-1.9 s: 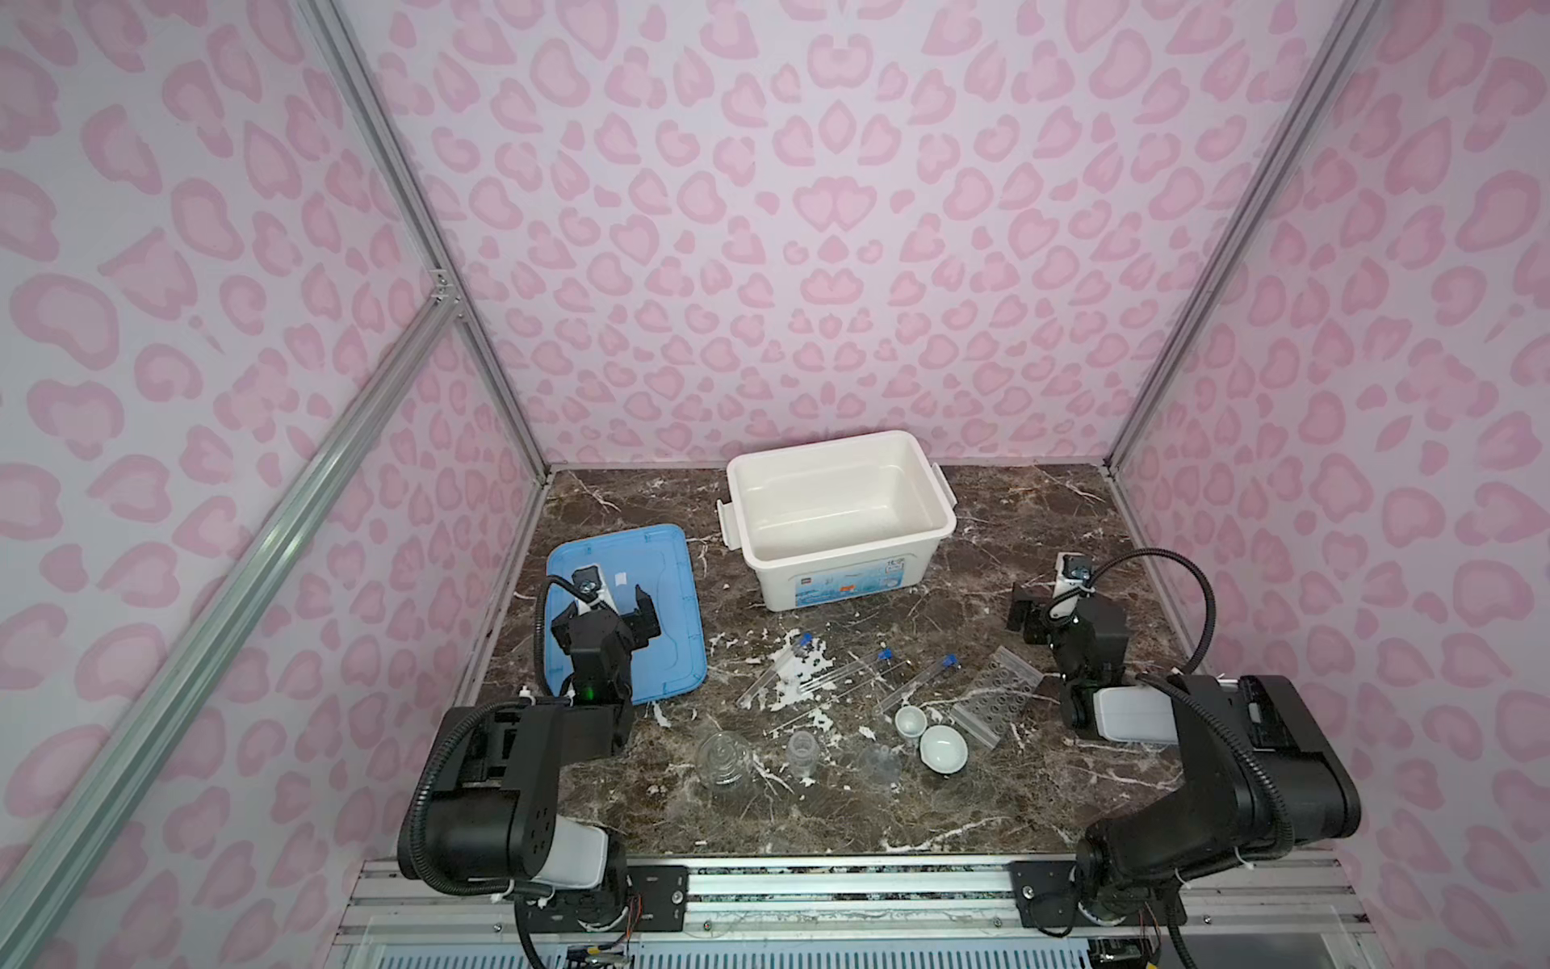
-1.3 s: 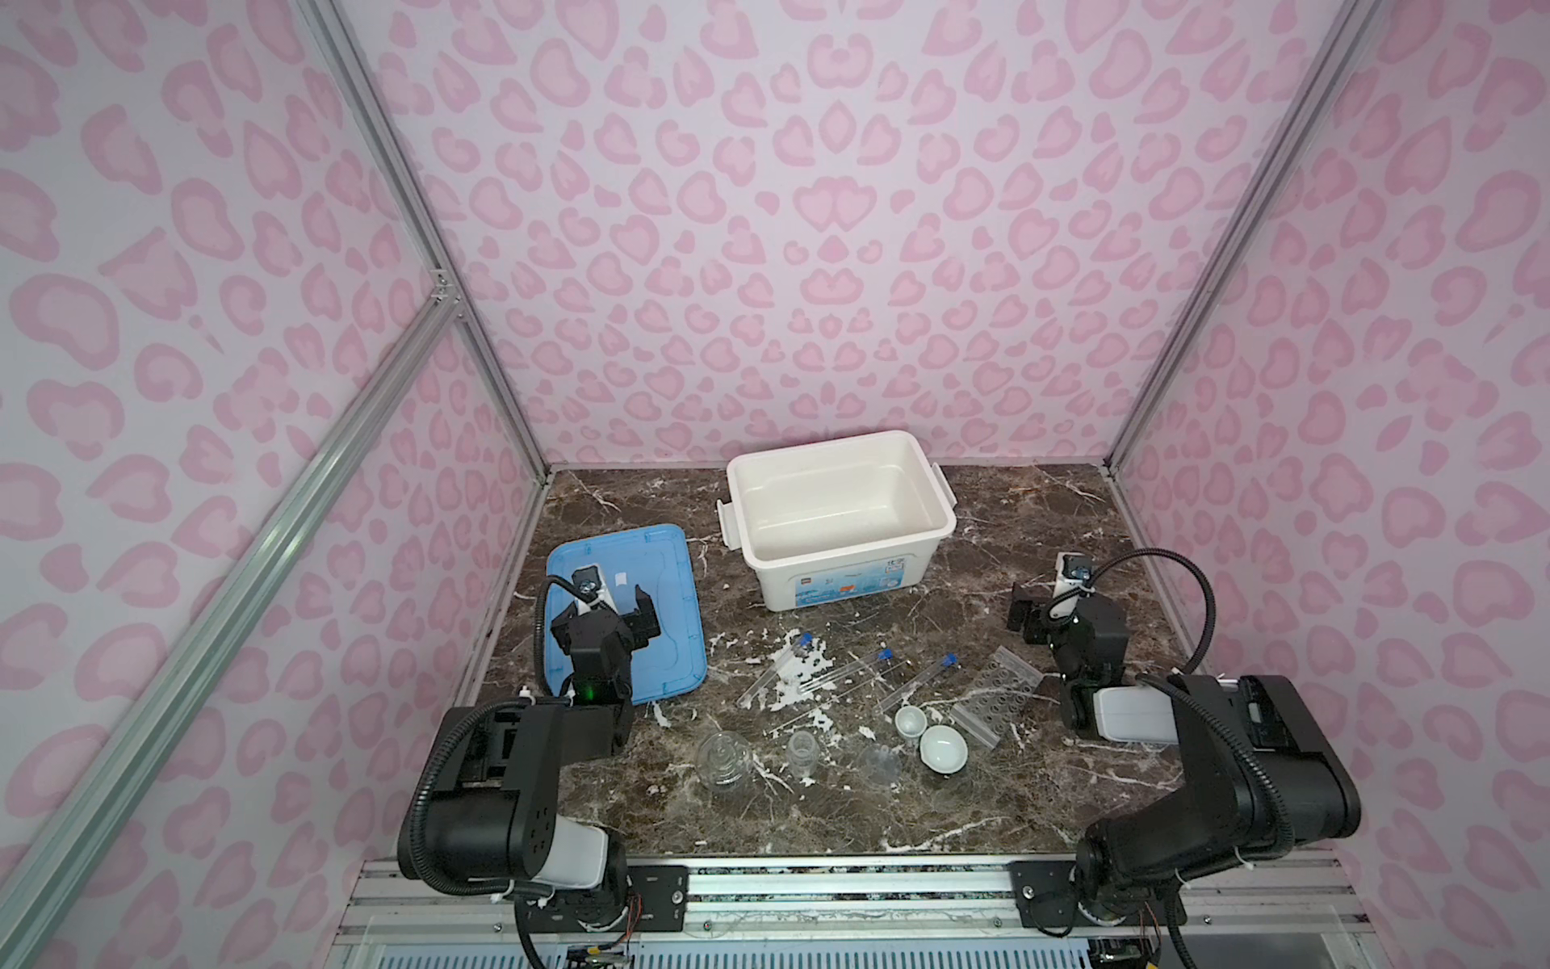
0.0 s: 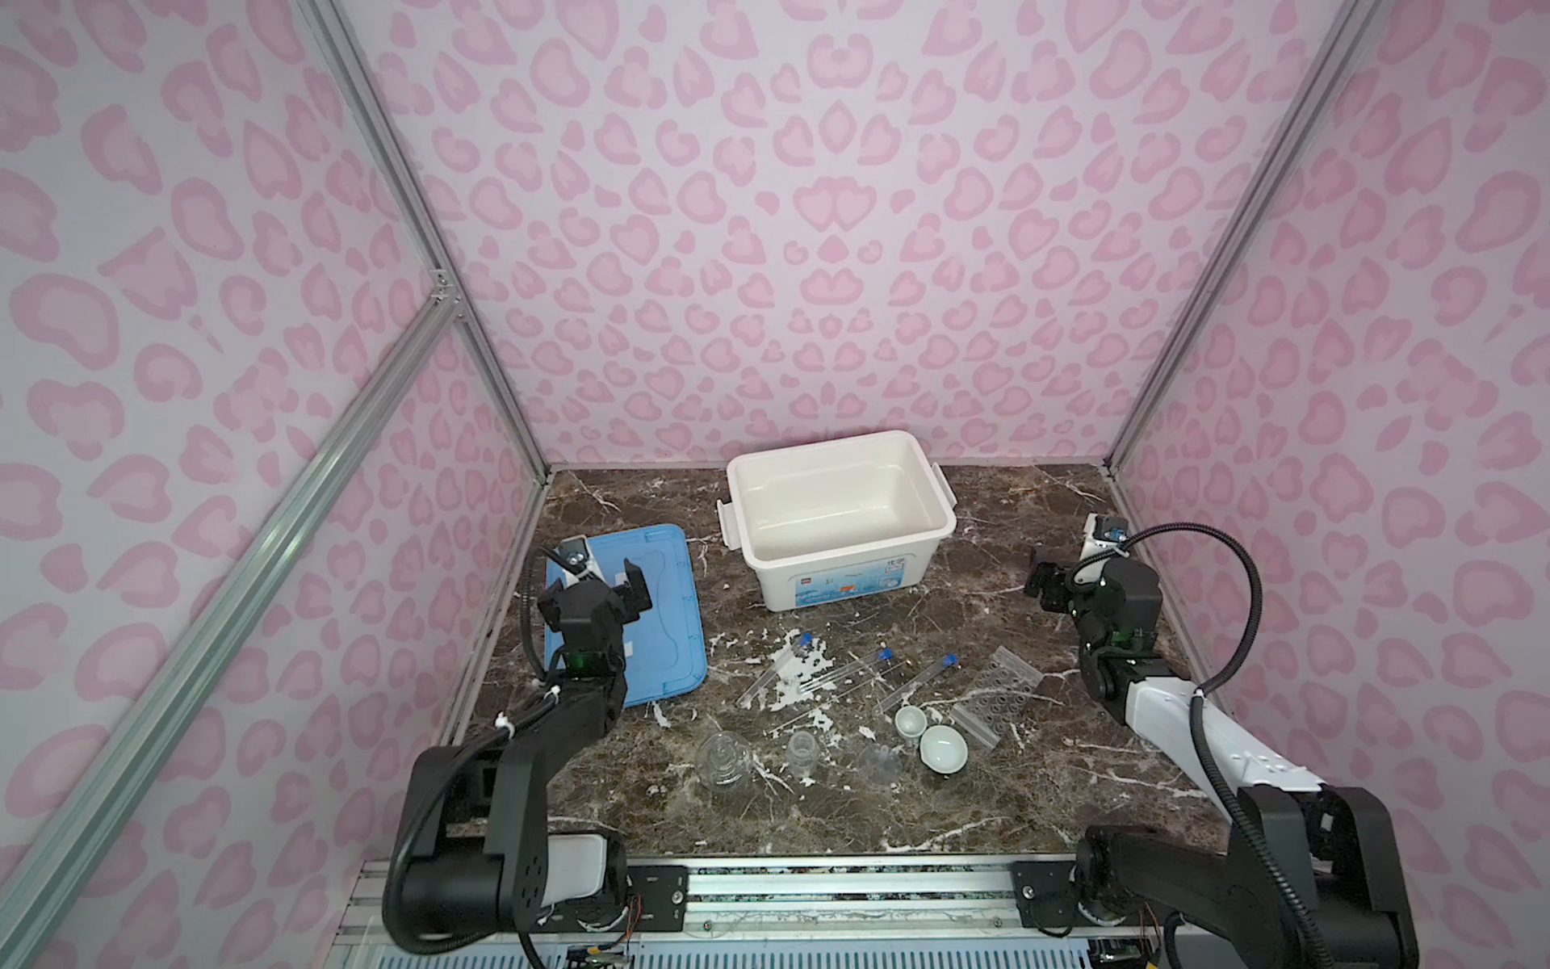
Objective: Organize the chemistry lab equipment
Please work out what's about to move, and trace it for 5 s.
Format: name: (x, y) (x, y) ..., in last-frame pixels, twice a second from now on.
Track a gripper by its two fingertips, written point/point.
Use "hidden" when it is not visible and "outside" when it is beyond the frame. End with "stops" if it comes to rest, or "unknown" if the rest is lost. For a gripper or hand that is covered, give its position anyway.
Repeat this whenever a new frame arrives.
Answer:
robot's left gripper: (562, 578)/(625, 560) (609, 561)/(676, 552) (715, 591)/(774, 611) (764, 609)/(812, 639) (818, 623)/(855, 656) (862, 647)/(891, 680) (882, 662)/(906, 691) (888, 672)/(909, 697) (893, 683)/(910, 704) (892, 682)/(905, 697) (892, 680)/(901, 689)
robot's right gripper: (1033, 551)/(1094, 559) (979, 559)/(1031, 560) (951, 584)/(1000, 582) (938, 591)/(982, 590) (935, 598)/(979, 596) (949, 602)/(991, 602) (960, 606)/(1007, 608) stops

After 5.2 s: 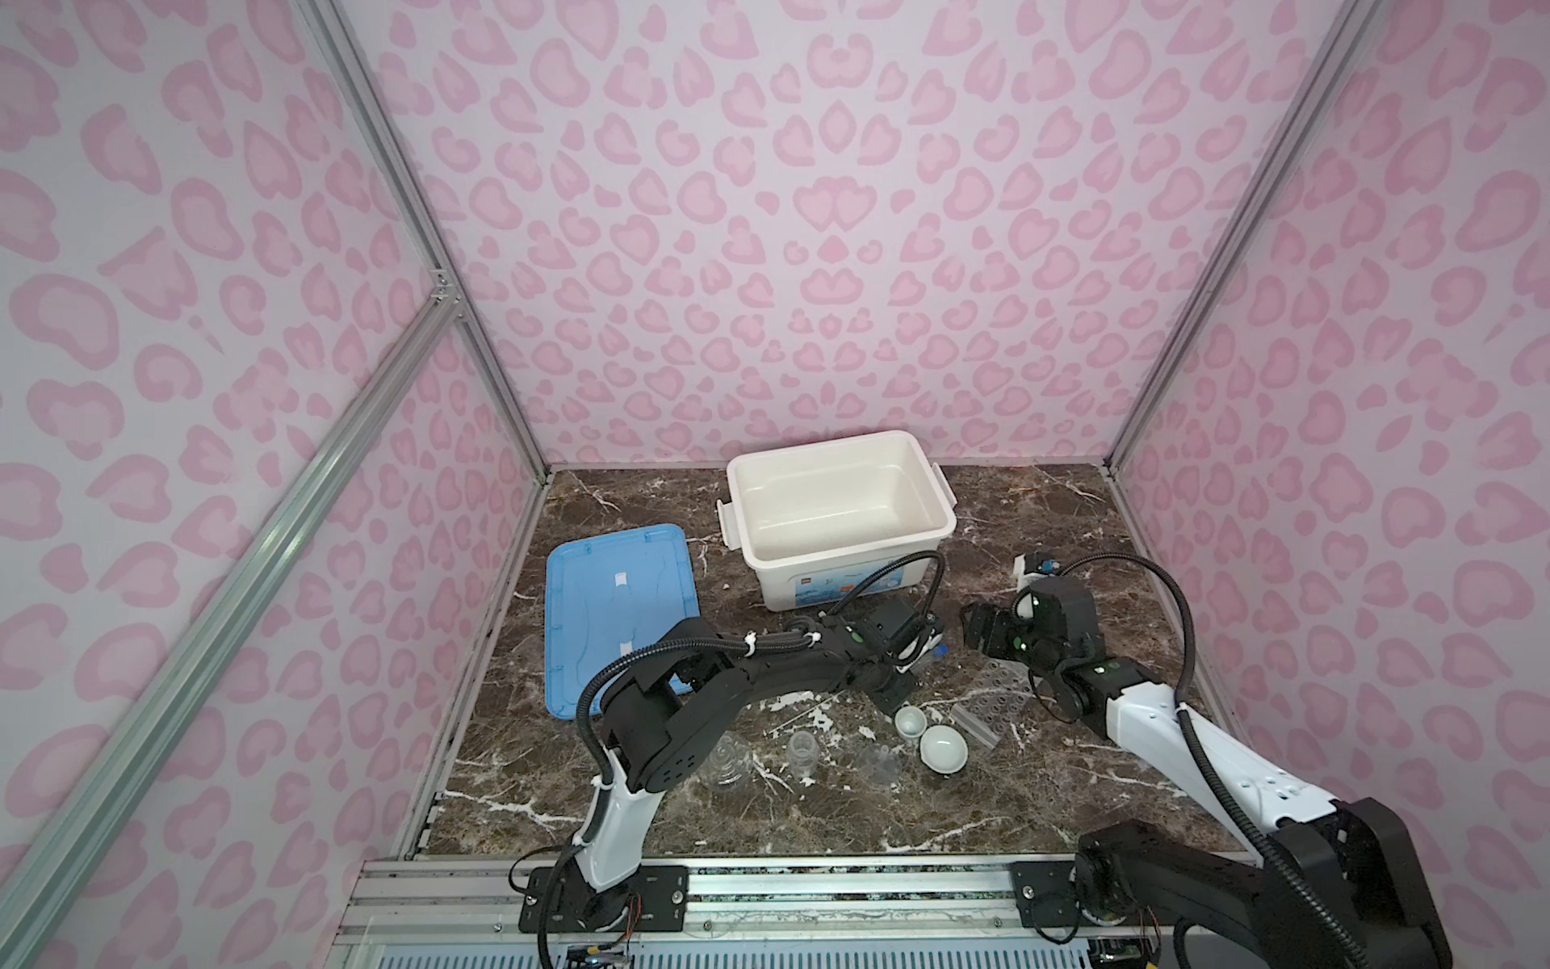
blue-capped test tube: (918, 676) (918, 665) (930, 647) (945, 638) (952, 634) (952, 632) (953, 631) (963, 629) (986, 640) (1003, 649) (1008, 653)
robot's left gripper: (894, 681)/(900, 688) (897, 674)/(903, 680) (910, 659)/(917, 667) (917, 653)/(924, 661) (922, 652)/(929, 659) (925, 651)/(932, 658) (918, 638)/(937, 659) (869, 614)/(916, 651) (818, 598)/(878, 623) (798, 600)/(859, 618) (797, 602)/(859, 618)
robot's right gripper: (962, 611)/(1014, 621) (955, 612)/(992, 619) (956, 606)/(978, 615) (956, 608)/(971, 618) (956, 609)/(966, 616) (962, 608)/(968, 613) (965, 603)/(969, 606) (979, 594)/(986, 595) (999, 599)/(1007, 599) (1012, 603)/(1021, 603) (1011, 609)/(1020, 609)

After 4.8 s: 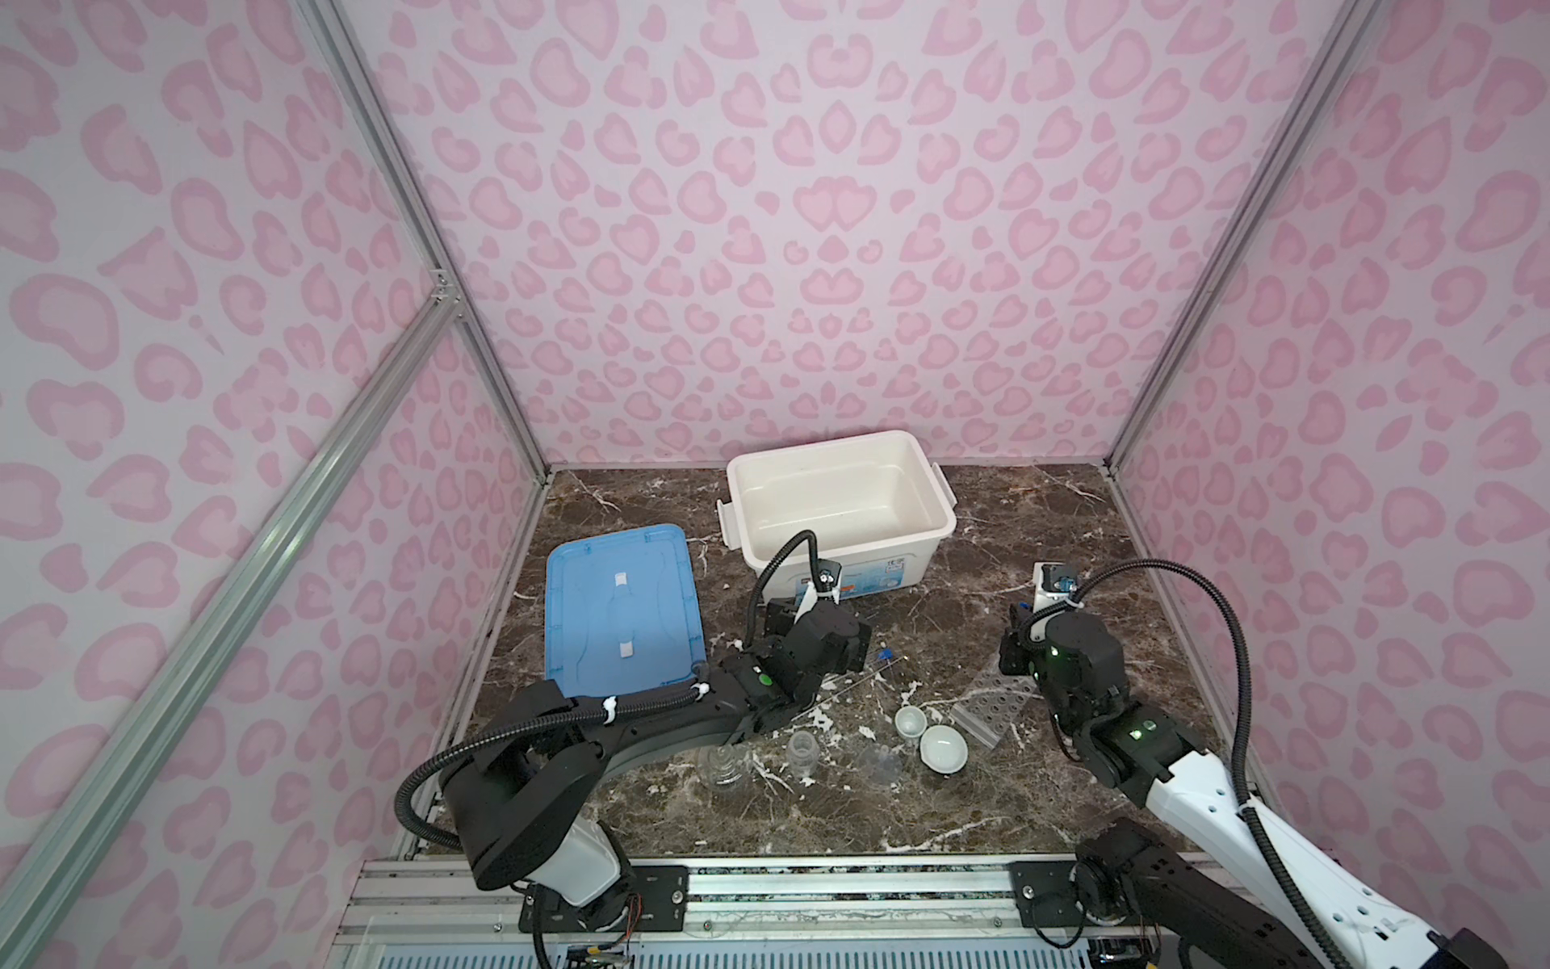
robot's left gripper: (797, 601)/(859, 618) (798, 603)/(859, 620) (799, 605)/(860, 621) (801, 606)/(861, 624) (802, 607)/(862, 624) (801, 607)/(861, 625) (796, 610)/(855, 629) (800, 622)/(852, 652) (811, 645)/(849, 675) (817, 659)/(844, 682) (825, 662)/(845, 679)

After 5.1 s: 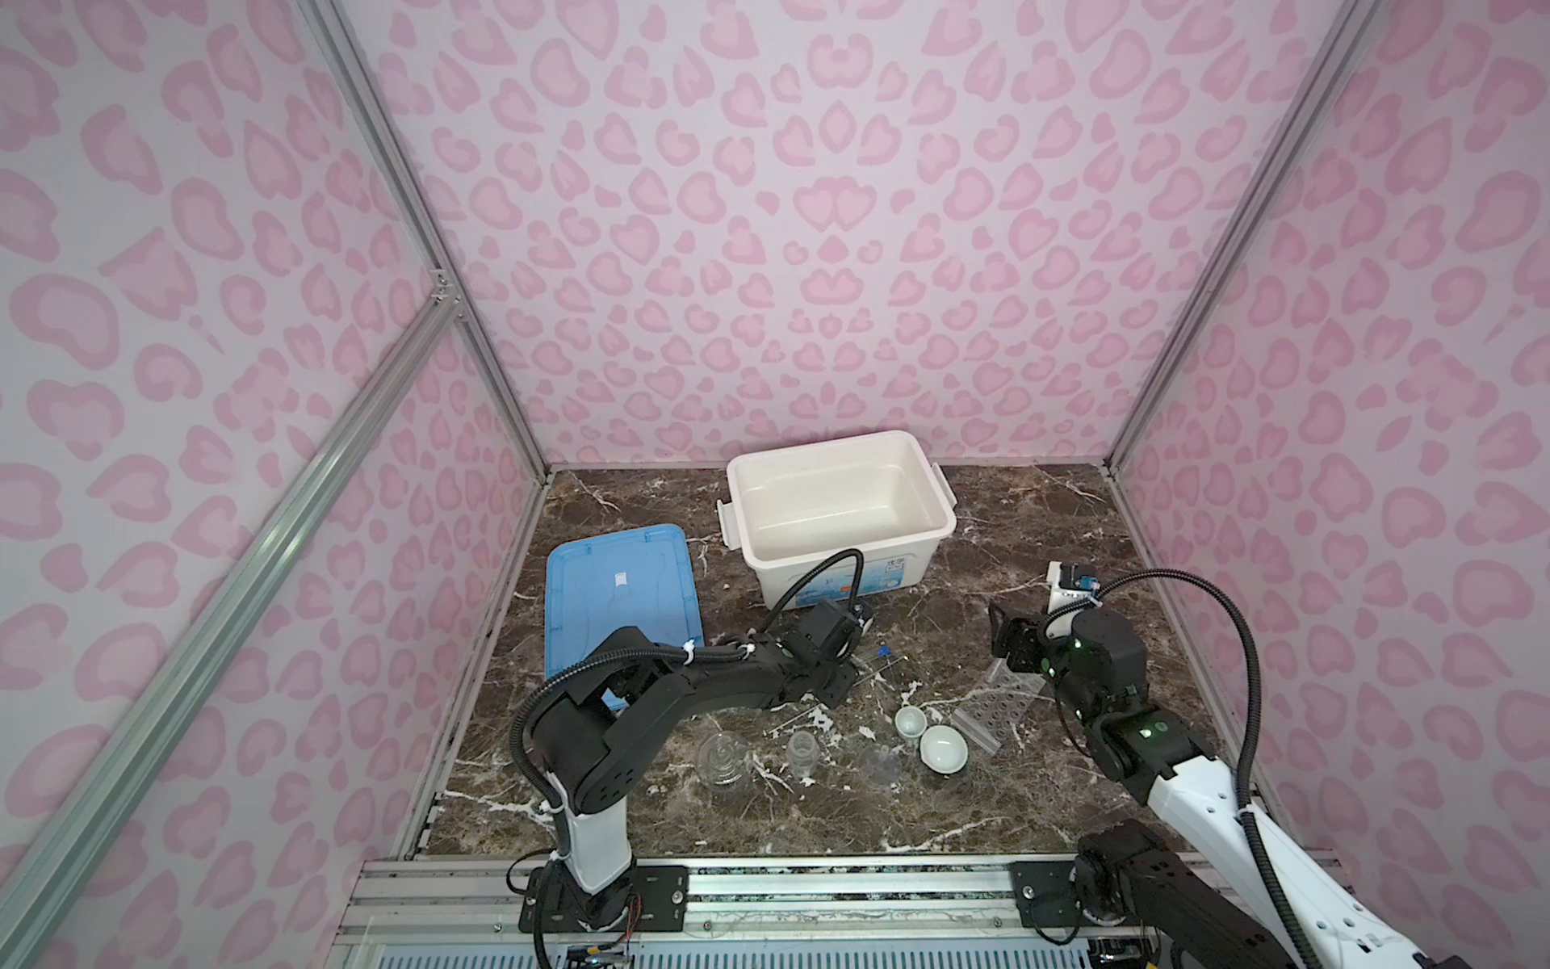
blue-capped test tube: (855, 671) (850, 663) (848, 659) (860, 649) (889, 630) (909, 617) (916, 615) (918, 613) (918, 613) (919, 616) (932, 623)
robot's left gripper: (828, 662)/(846, 677) (836, 662)/(845, 669) (839, 659)/(846, 665) (842, 648)/(849, 654) (882, 640)/(889, 647) (895, 628)/(902, 636) (901, 622)/(908, 630) (902, 623)/(909, 631) (904, 622)/(912, 630) (899, 615)/(919, 635) (855, 604)/(901, 641)
robot's right gripper: (992, 605)/(1040, 609) (994, 605)/(1043, 609) (995, 606)/(1044, 610) (992, 587)/(1041, 590) (959, 590)/(994, 590) (945, 584)/(972, 586) (935, 581)/(953, 585) (932, 582)/(942, 585) (933, 583)/(939, 585) (934, 585)/(938, 586) (949, 589)/(954, 590)

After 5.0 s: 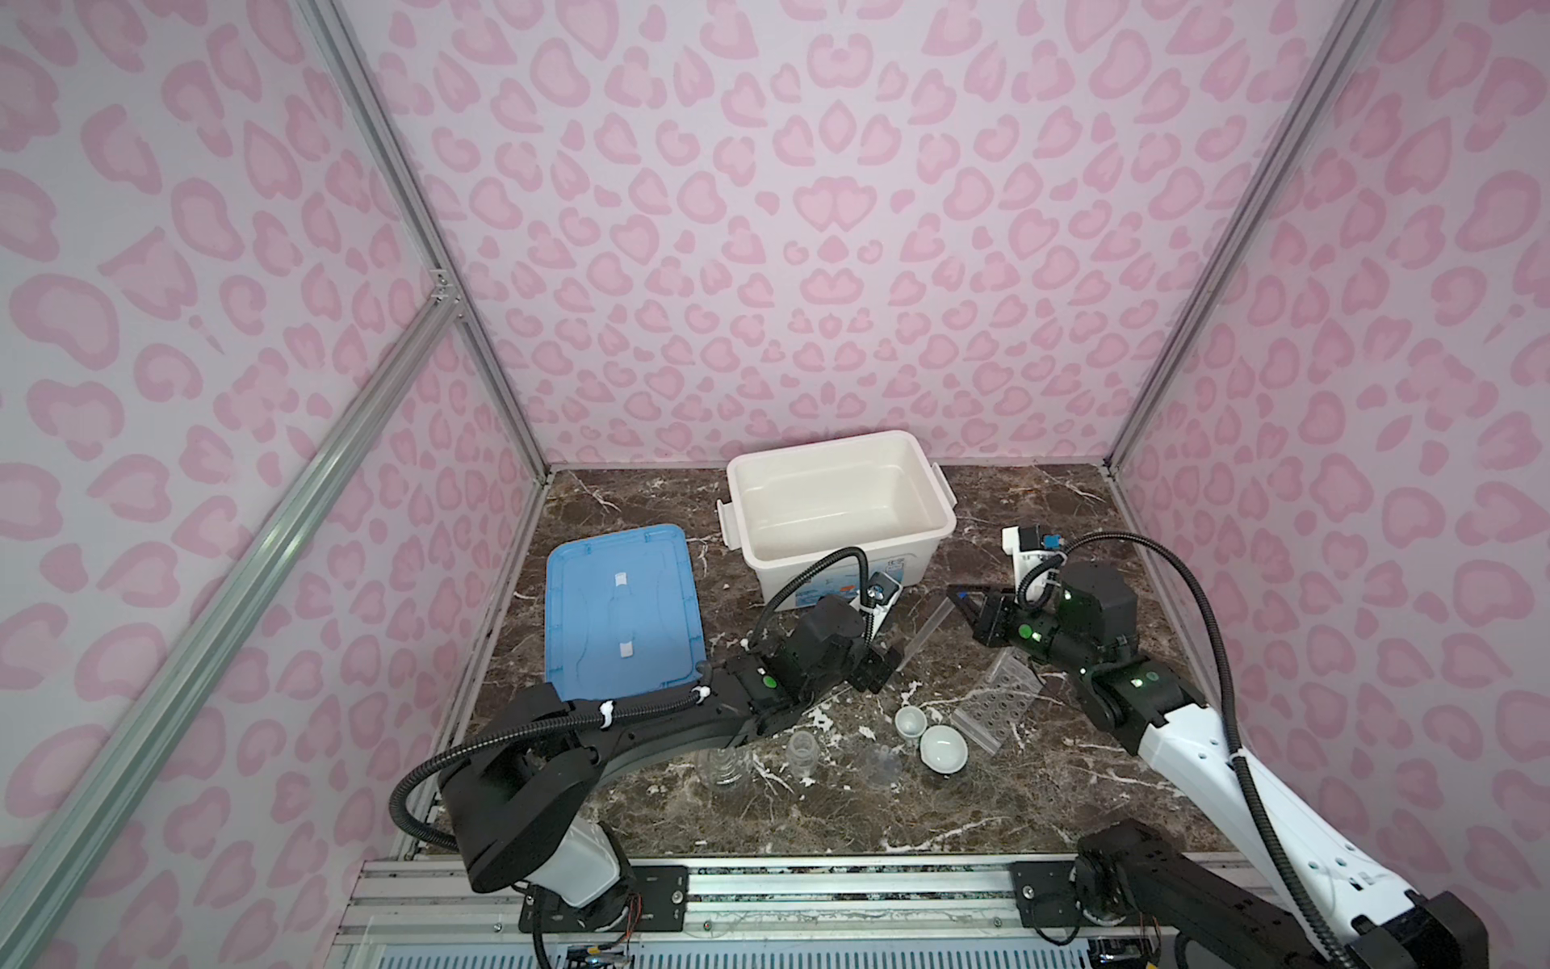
blue-capped test tube: (932, 623) (959, 632) (983, 649) (993, 671) (997, 679) stops
robot's left gripper: (855, 604)/(901, 641) (810, 599)/(866, 629) (794, 604)/(852, 630) (777, 610)/(836, 632) (777, 611)/(835, 633) (778, 611)/(836, 633) (778, 612)/(836, 634) (778, 615)/(836, 636) (778, 615)/(836, 637) (753, 624)/(810, 643) (731, 641)/(788, 660)
robot's right gripper: (949, 589)/(954, 590) (969, 599)/(977, 597) (987, 616)/(996, 615) (997, 636)/(1006, 635) (1000, 646)/(1009, 646) (1000, 648)/(1009, 648) (999, 653)/(1007, 653) (1000, 656)/(1009, 655) (996, 654)/(1009, 653) (988, 650)/(1019, 649) (991, 639)/(1030, 639)

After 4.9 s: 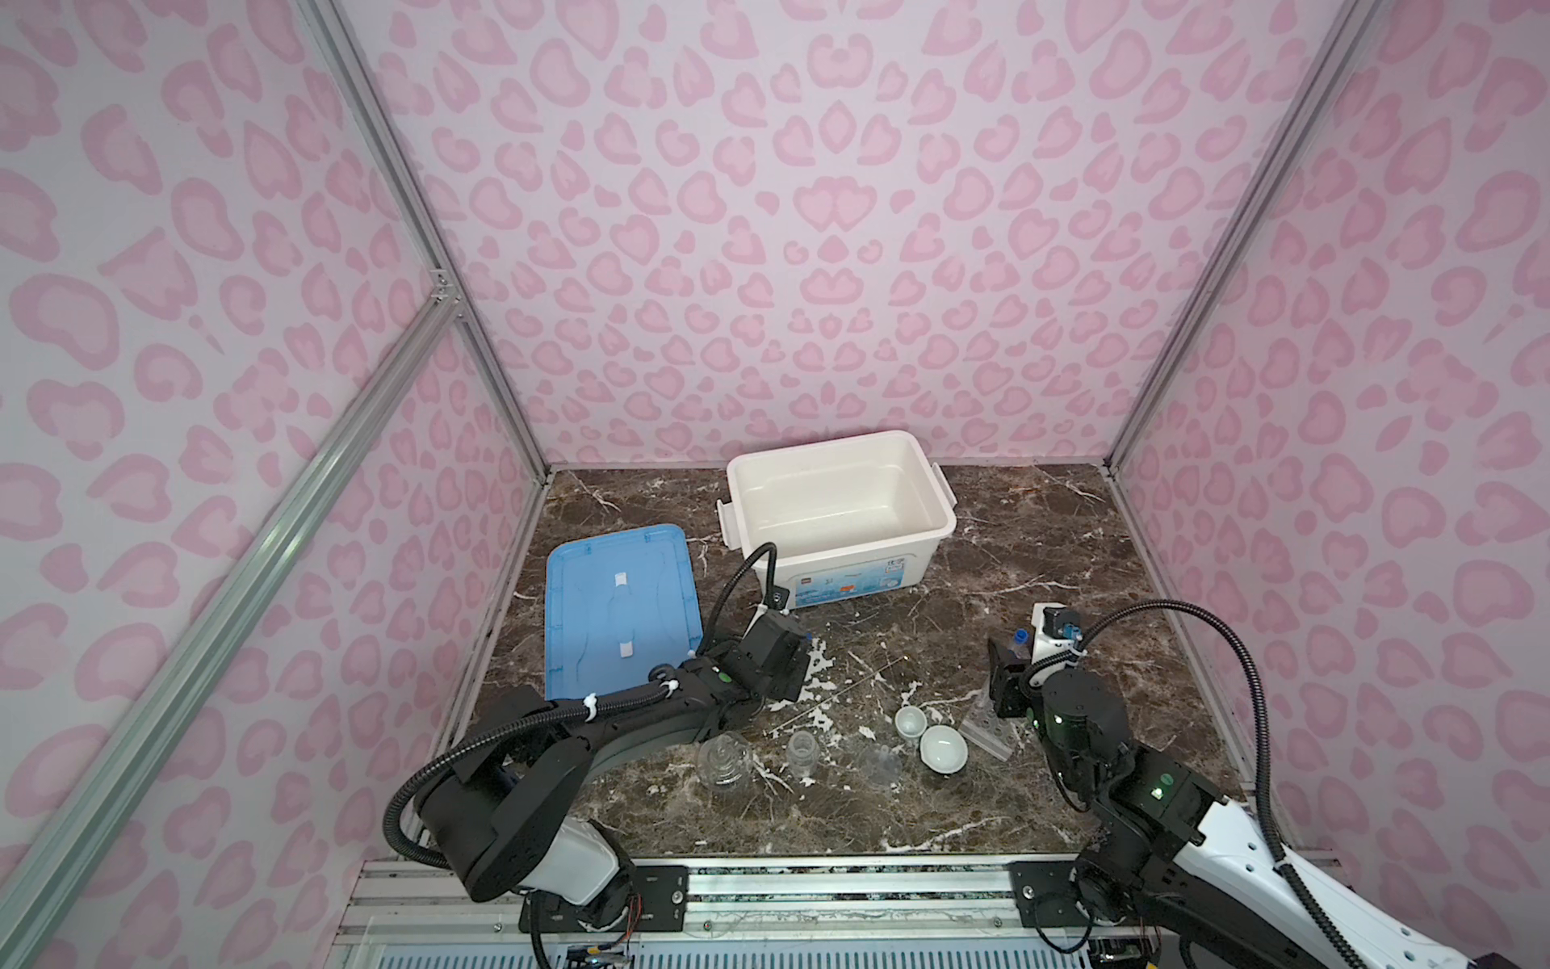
blue-capped test tube: hidden hidden (785, 666) (785, 666) (785, 666) (798, 661) (833, 645) (874, 629) (892, 627) stops
robot's left gripper: (733, 639)/(791, 658) (731, 652)/(780, 669) (743, 668)/(775, 680) (763, 664)/(781, 671) (777, 660)/(786, 664) (784, 664)/(793, 668) (831, 644)/(839, 650) (868, 632)/(875, 639) (889, 629)/(897, 637) (902, 631)/(909, 640) (903, 631)/(910, 639)
robot's right gripper: (991, 640)/(1026, 640) (990, 633)/(1032, 634) (986, 623)/(1029, 624) (983, 619)/(1026, 621) (989, 615)/(1032, 618) (987, 617)/(1028, 619) (970, 616)/(1007, 615) (941, 610)/(970, 607) (930, 604)/(953, 604) (928, 600)/(943, 602) (926, 600)/(936, 601)

